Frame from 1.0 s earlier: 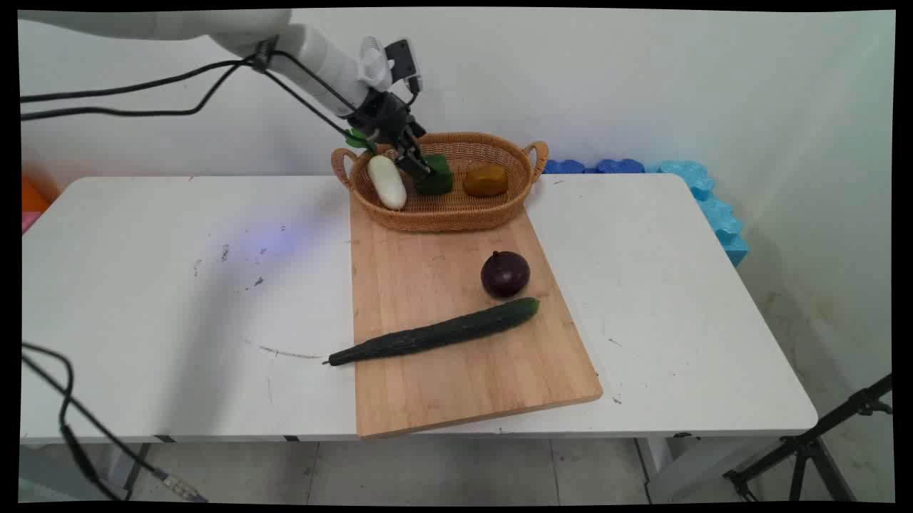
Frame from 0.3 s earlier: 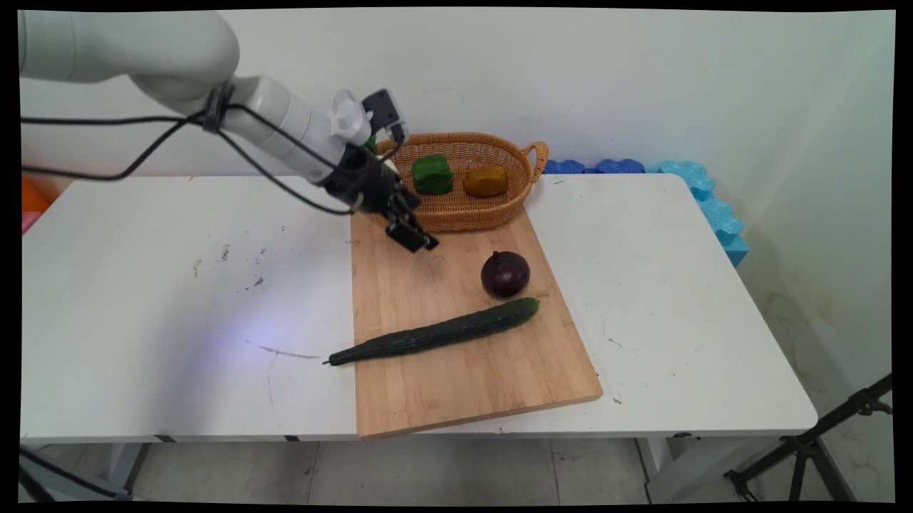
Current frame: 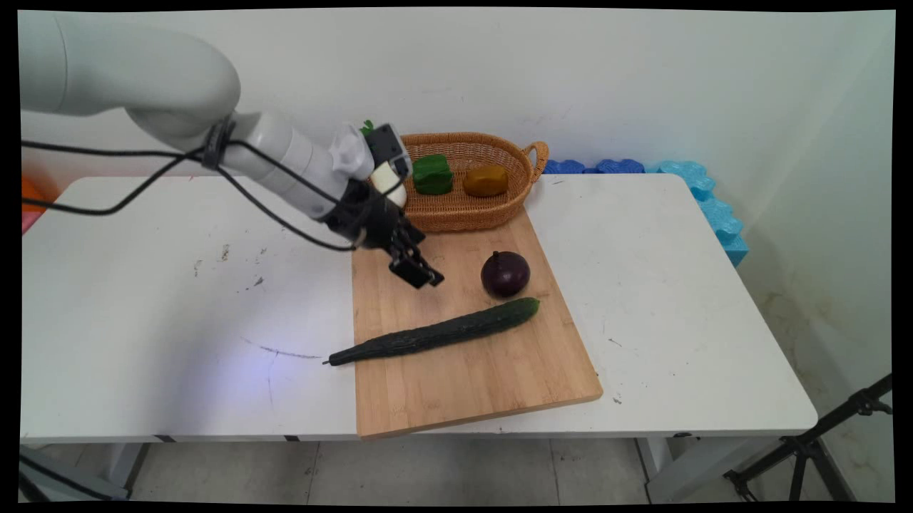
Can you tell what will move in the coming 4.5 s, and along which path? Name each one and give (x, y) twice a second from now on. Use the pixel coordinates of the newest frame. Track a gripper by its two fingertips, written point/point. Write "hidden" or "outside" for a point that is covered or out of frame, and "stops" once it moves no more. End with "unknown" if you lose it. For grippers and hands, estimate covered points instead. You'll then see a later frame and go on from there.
long green cucumber: (438, 333) (438, 333) (438, 333) (440, 332) (447, 332) (452, 296) (447, 237) (441, 216) (435, 201) (429, 190)
robot gripper: (435, 284)/(422, 237) (433, 325)/(428, 274) (441, 353)/(435, 301) (448, 348)/(444, 323) (454, 346)/(449, 323) (459, 310)/(455, 286) (452, 252)/(449, 228) (442, 229)/(442, 206) (431, 212)/(436, 192) (422, 198)/(431, 180)

